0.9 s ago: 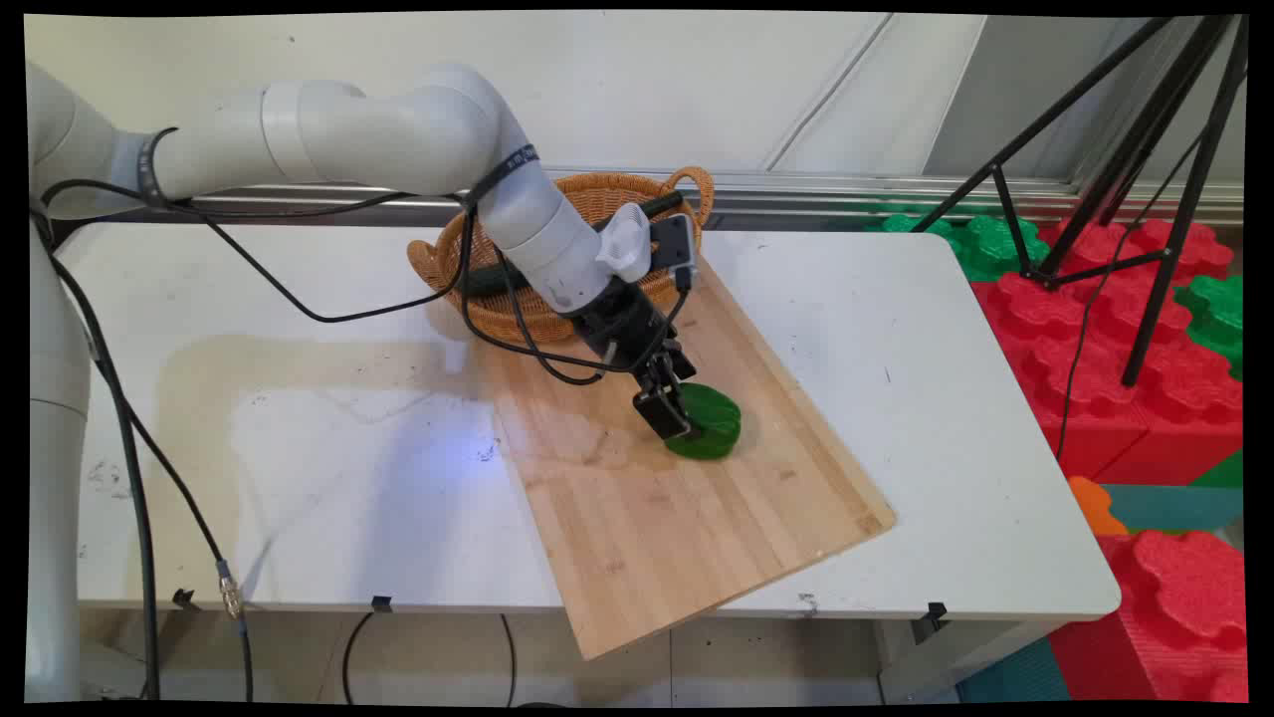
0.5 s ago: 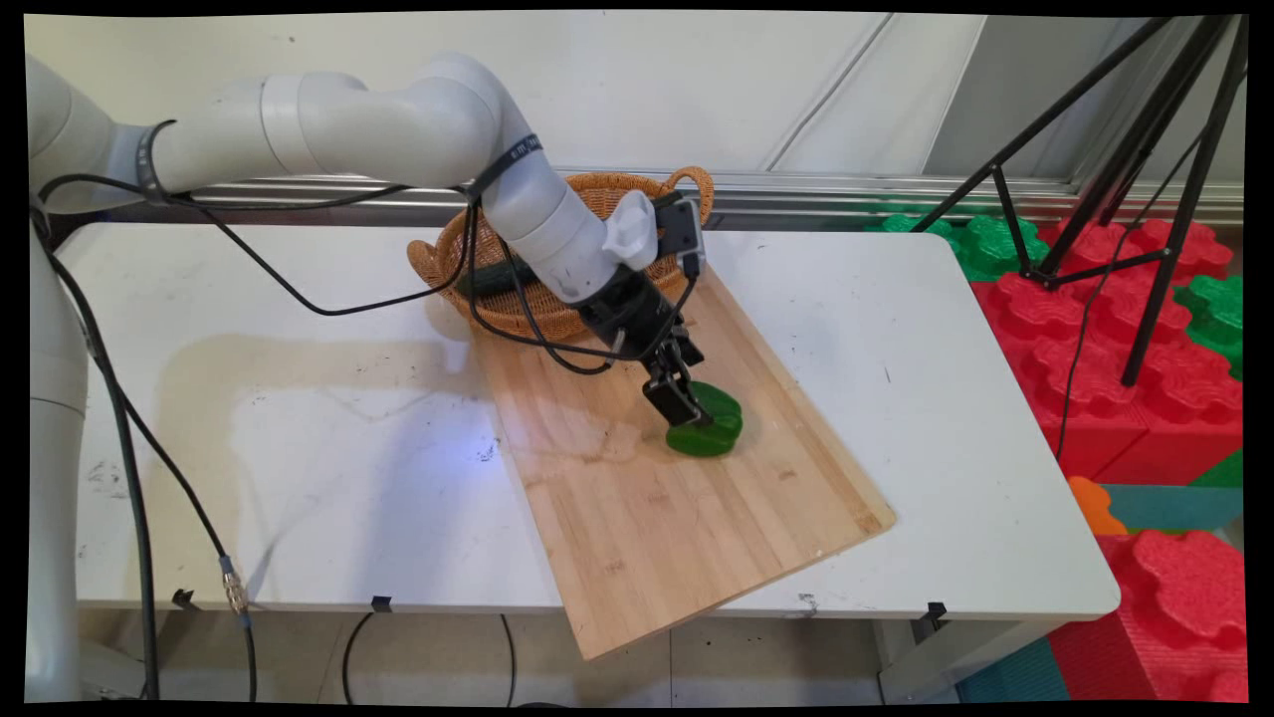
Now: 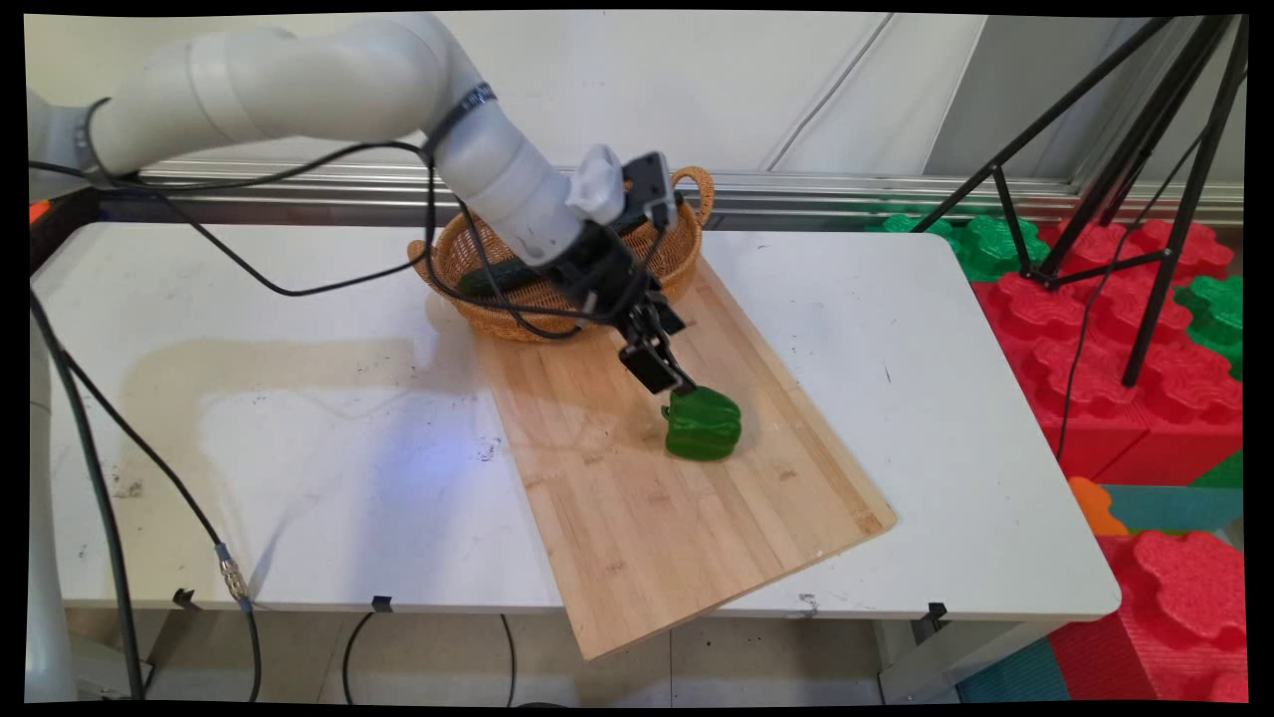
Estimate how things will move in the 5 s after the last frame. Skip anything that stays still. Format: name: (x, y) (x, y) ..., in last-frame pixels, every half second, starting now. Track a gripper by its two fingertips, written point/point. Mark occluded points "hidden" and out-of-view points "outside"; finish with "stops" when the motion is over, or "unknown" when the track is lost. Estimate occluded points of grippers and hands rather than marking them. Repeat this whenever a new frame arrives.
dark green cucumber: (569, 249) (569, 249) (569, 249) (569, 249) (569, 249) (569, 249) (569, 249) (569, 248) (570, 241) (571, 226) (571, 205)
black robot gripper: (679, 396)/(695, 384) (628, 359)/(642, 347) (569, 311)/(584, 299) (517, 271)/(532, 259) (489, 254)/(503, 243) (497, 265)/(511, 254) (513, 284)/(527, 270) (518, 286)/(529, 270) (523, 275)/(532, 257) (527, 259)/(535, 242) (523, 238)/(531, 220)

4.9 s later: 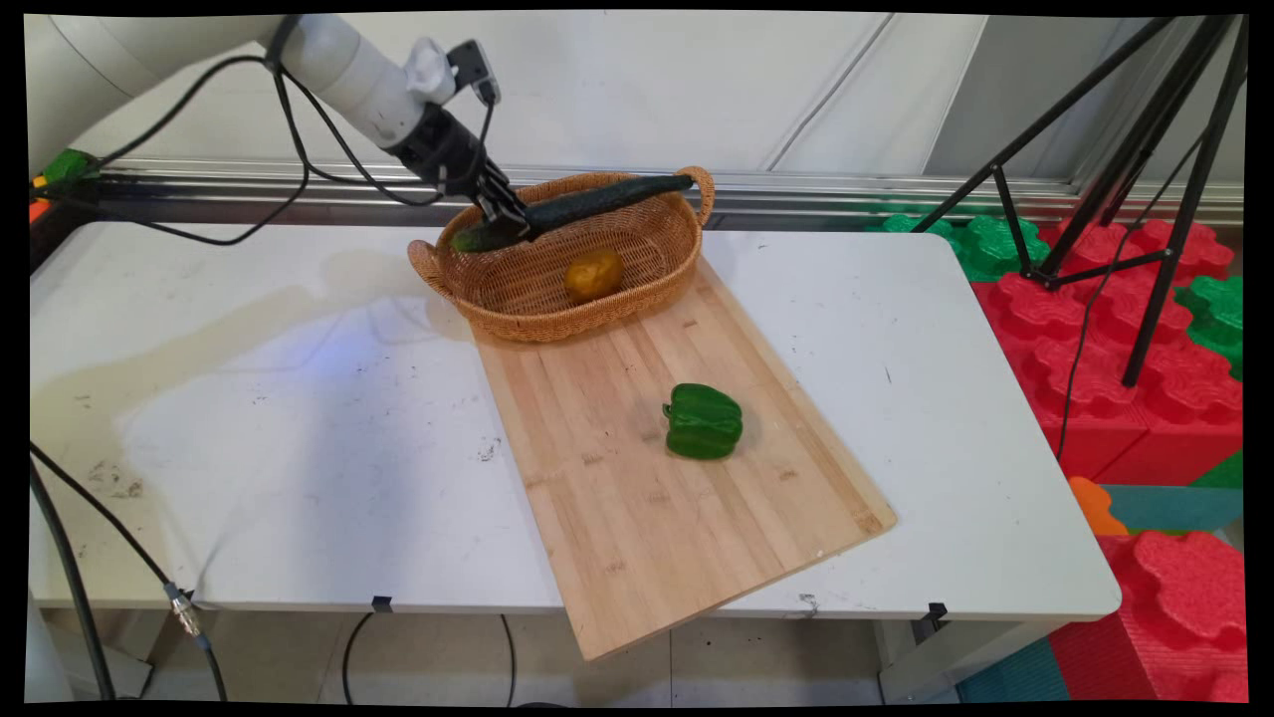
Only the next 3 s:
dark green cucumber: (571, 209) (568, 177) (562, 170) (560, 179) (574, 250) (601, 315) (622, 355)
black robot gripper: (523, 241)/(532, 223) (520, 217)/(528, 197) (513, 211)/(521, 191) (510, 220)/(518, 200) (529, 290)/(535, 270) (554, 354)/(560, 334) (576, 393)/(582, 372)

